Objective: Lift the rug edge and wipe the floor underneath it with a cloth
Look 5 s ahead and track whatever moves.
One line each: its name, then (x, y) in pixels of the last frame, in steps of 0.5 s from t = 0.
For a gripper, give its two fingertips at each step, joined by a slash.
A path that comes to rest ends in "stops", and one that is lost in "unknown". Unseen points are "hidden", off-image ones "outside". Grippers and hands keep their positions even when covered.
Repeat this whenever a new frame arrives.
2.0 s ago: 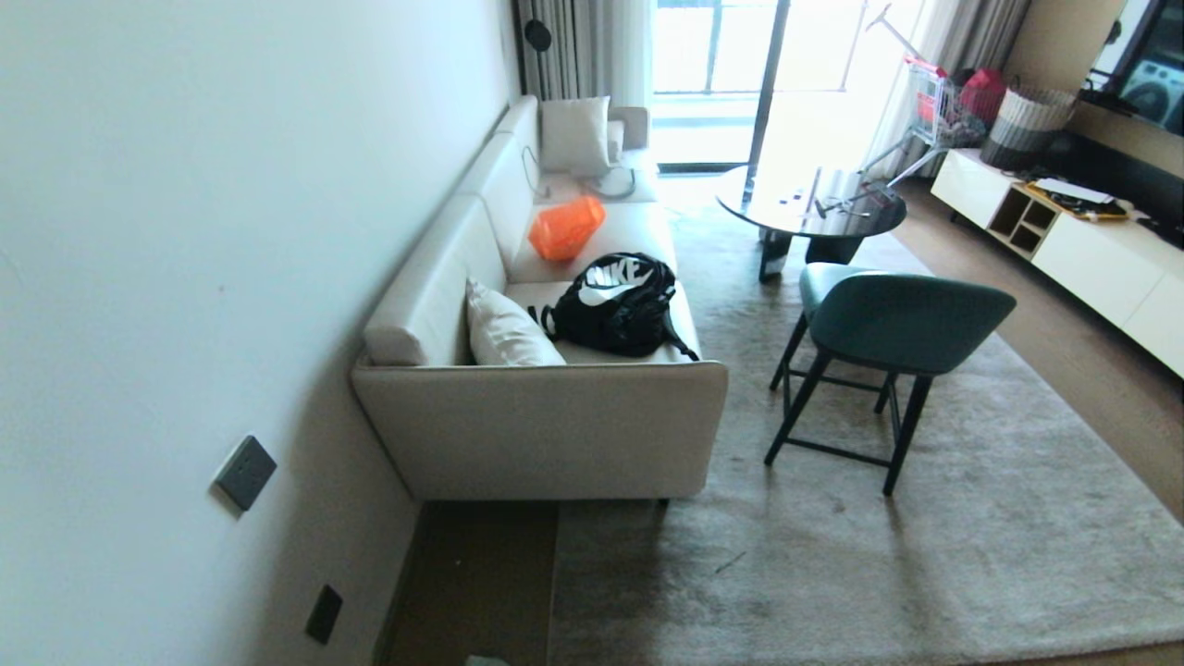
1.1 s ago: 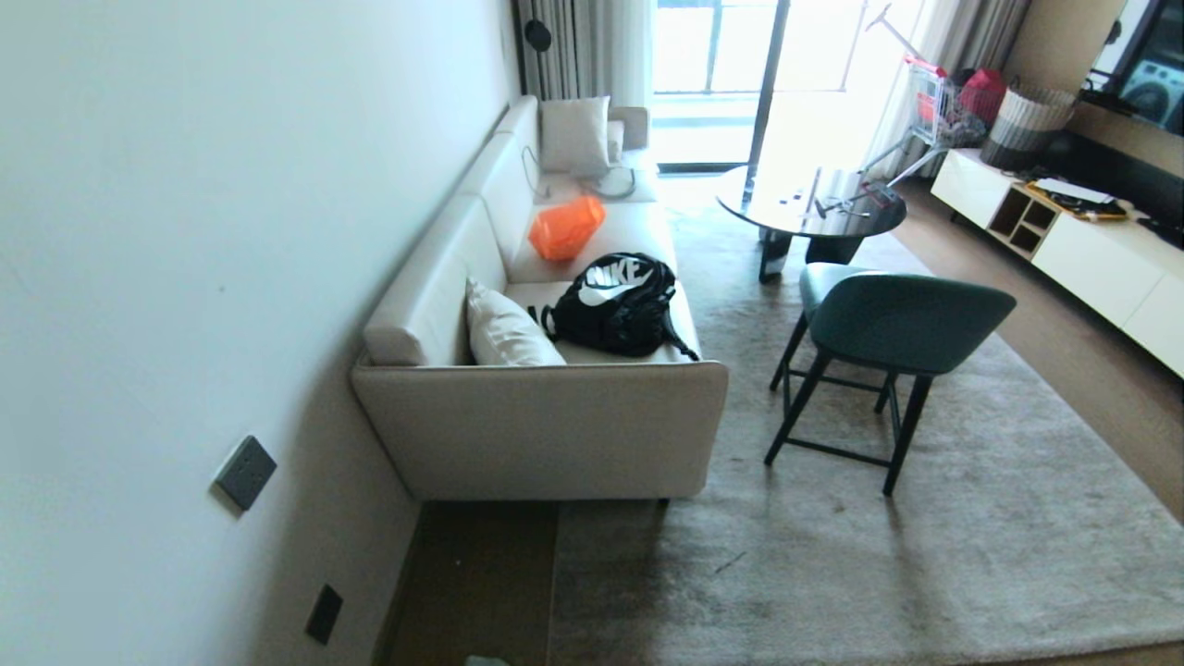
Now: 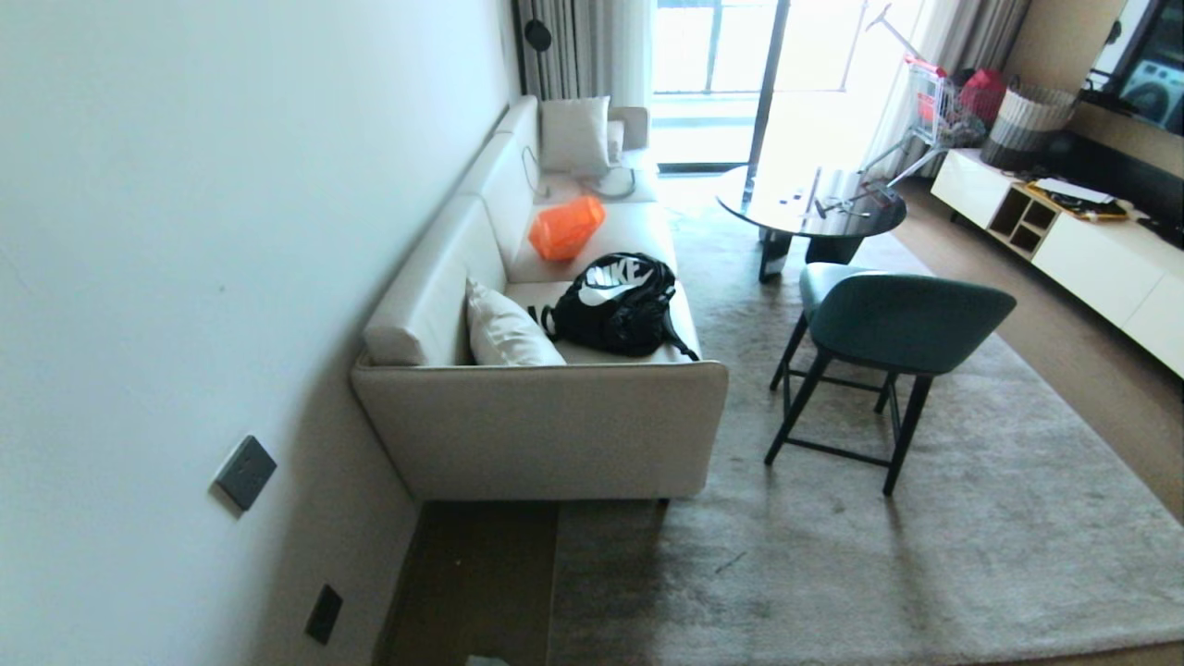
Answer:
light grey cloth: (485, 662) (485, 662) (487, 660) (486, 658) (484, 656) (479, 653) (472, 647) (462, 638) (458, 632) stops

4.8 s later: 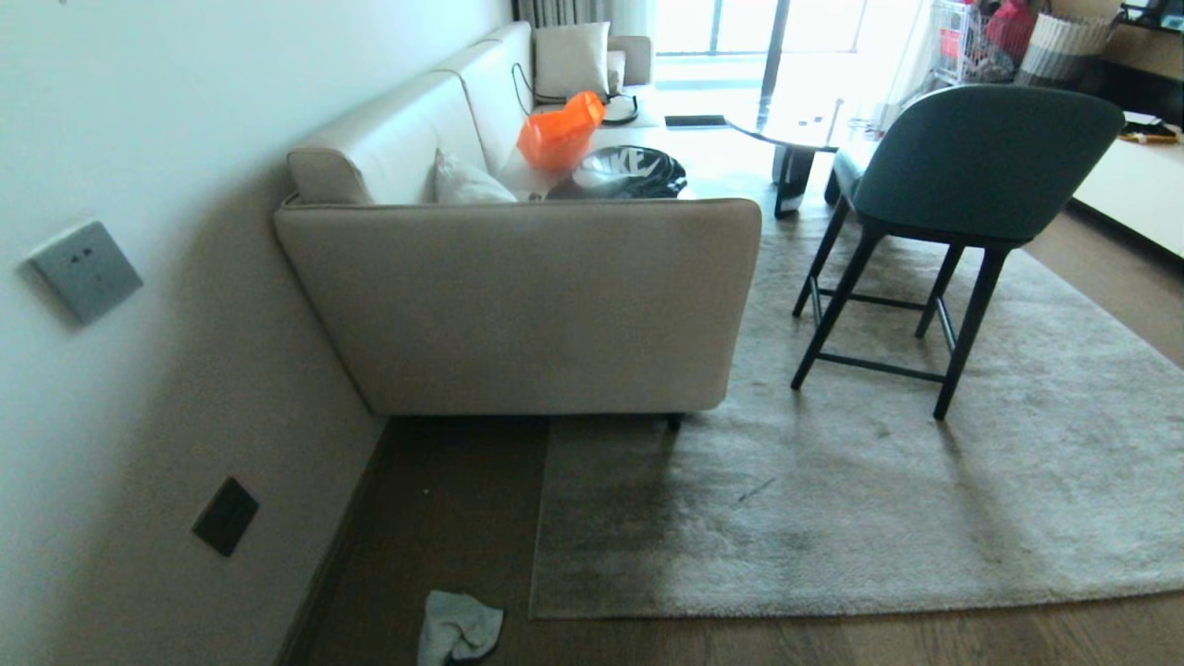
light grey cloth: (455, 627) (455, 627) (454, 609) (453, 587) (450, 561) (446, 536) (442, 513) (436, 493) (428, 471) (416, 451) (403, 434)

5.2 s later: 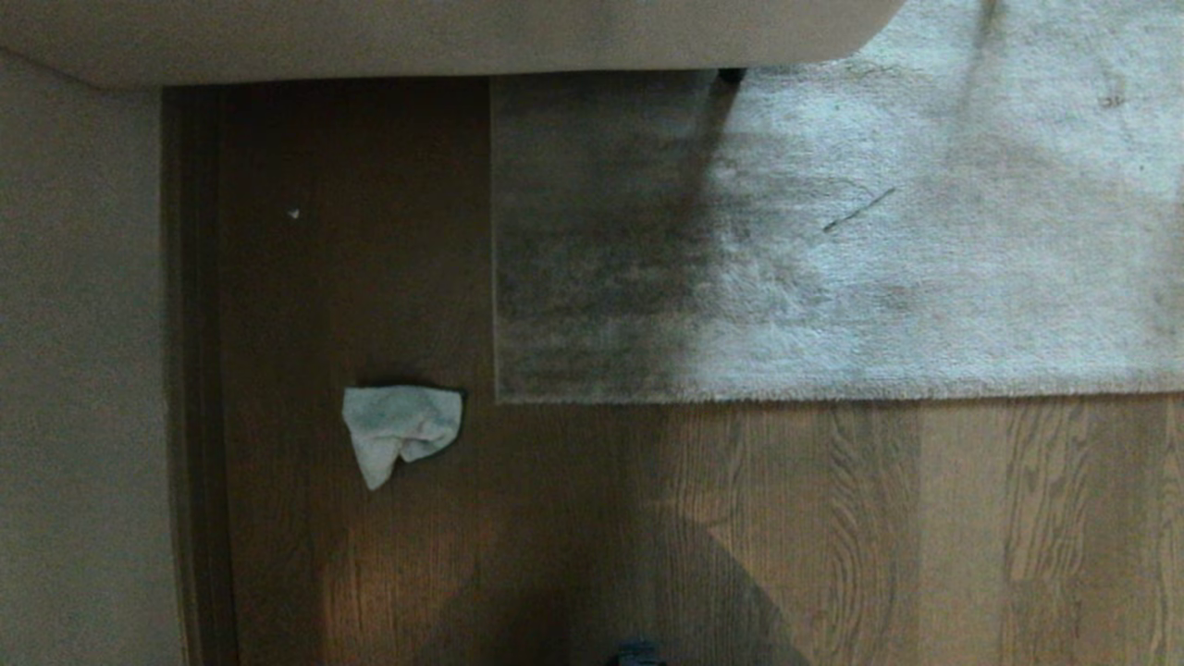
light grey cloth: (398, 427) (380, 410) (357, 392) stops
robot's left gripper: outside outside outside outside outside outside outside outside (147, 502)/(150, 502) (143, 396)/(173, 397) (144, 393)/(232, 394)

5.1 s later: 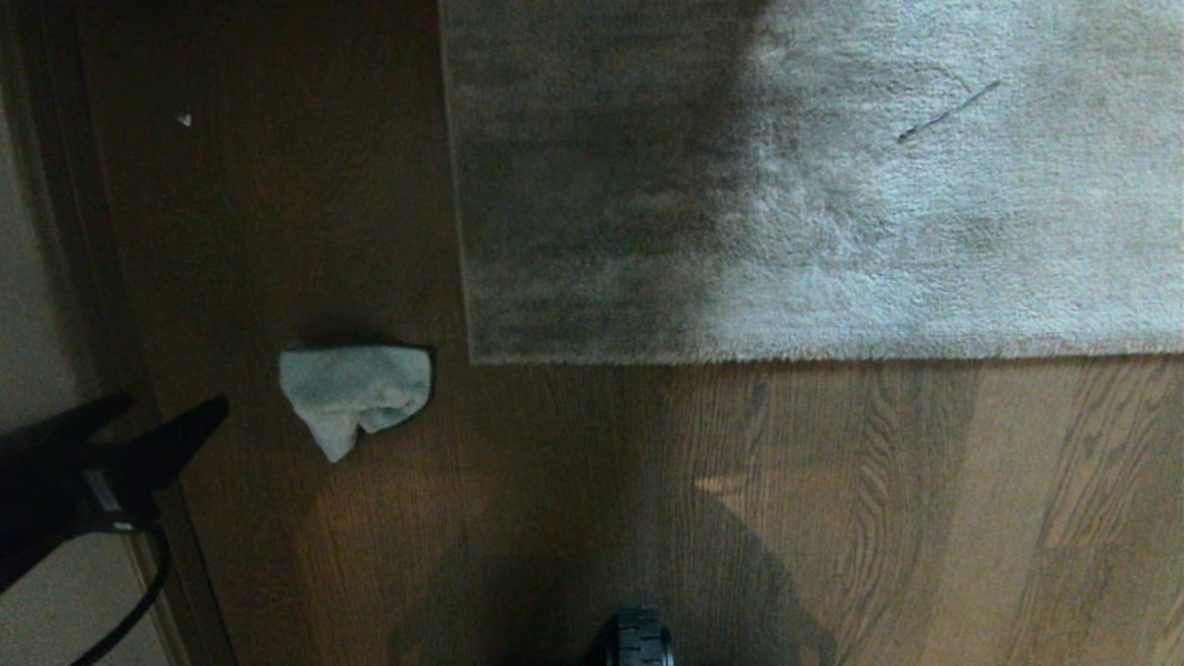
light grey cloth: (353, 390) (353, 390) (353, 390) (353, 390) (353, 390) (353, 391) (353, 394) (349, 392) (333, 388) (256, 413) (180, 438)
robot's left gripper: (147, 394)/(239, 395) (197, 373)/(295, 373) (262, 352)/(352, 352) (292, 369)/(378, 370) (294, 378)/(379, 377) (304, 396)/(386, 394) (317, 400)/(382, 398) (342, 391)/(352, 391) (324, 390)/(335, 390) (258, 400)/(272, 400) (184, 406)/(200, 406)

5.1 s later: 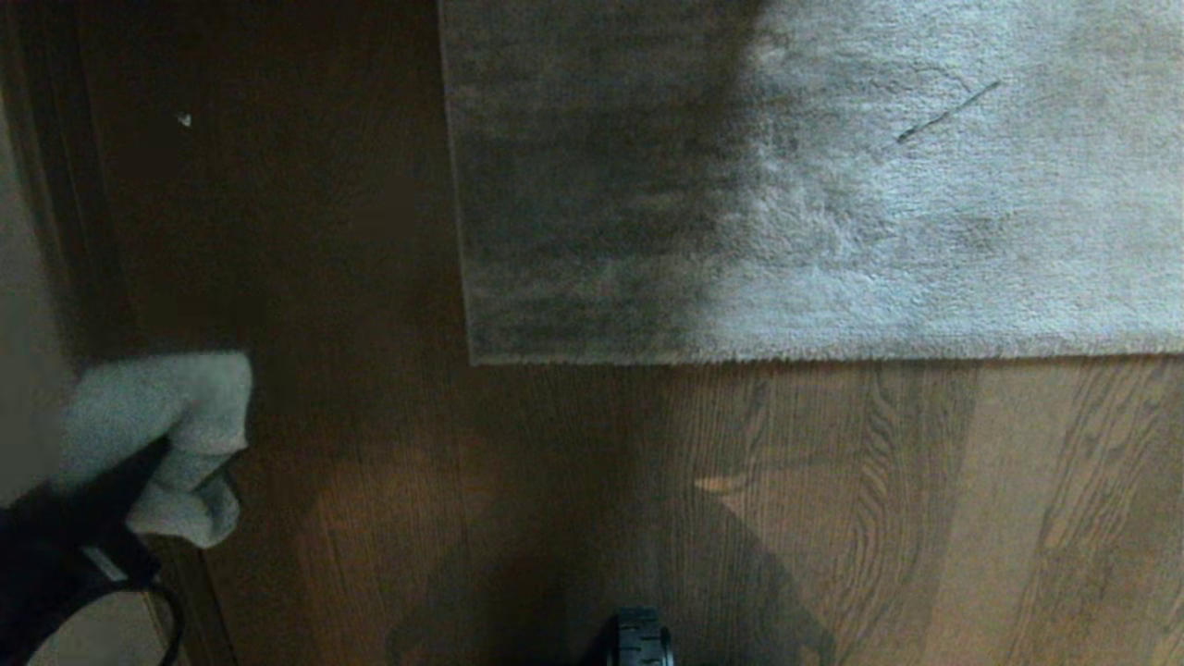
light grey cloth: (159, 444) (111, 592) (102, 627) (96, 646) stops
robot's left gripper: (161, 435)/(178, 435) (114, 653)/(132, 654) outside stops
robot's right gripper: outside outside outside outside outside outside outside outside (1100, 632)/(1101, 629) outside (912, 639)/(913, 639)

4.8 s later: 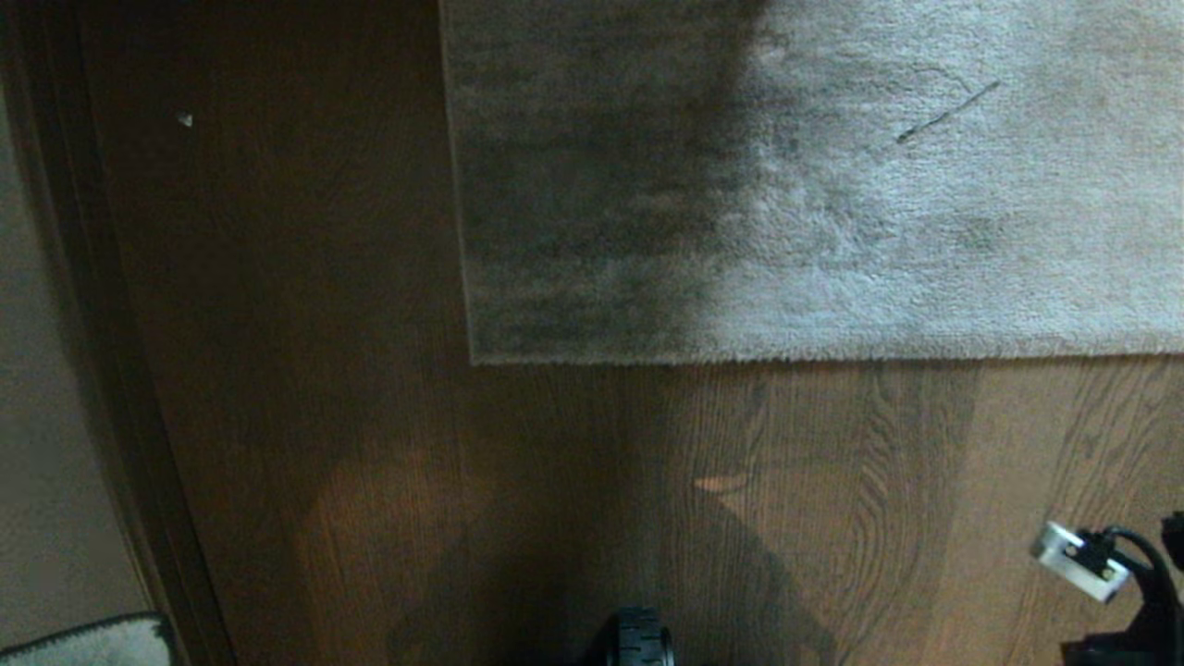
robot's right gripper: outside (864, 567)/(865, 567) (717, 434)/(718, 435) (664, 422)/(700, 448) (666, 456)/(729, 493) (638, 428)/(711, 447) (643, 430)/(720, 446) (653, 404)/(726, 424) (637, 364)/(705, 390) (623, 325)/(684, 360) (611, 296)/(674, 337)

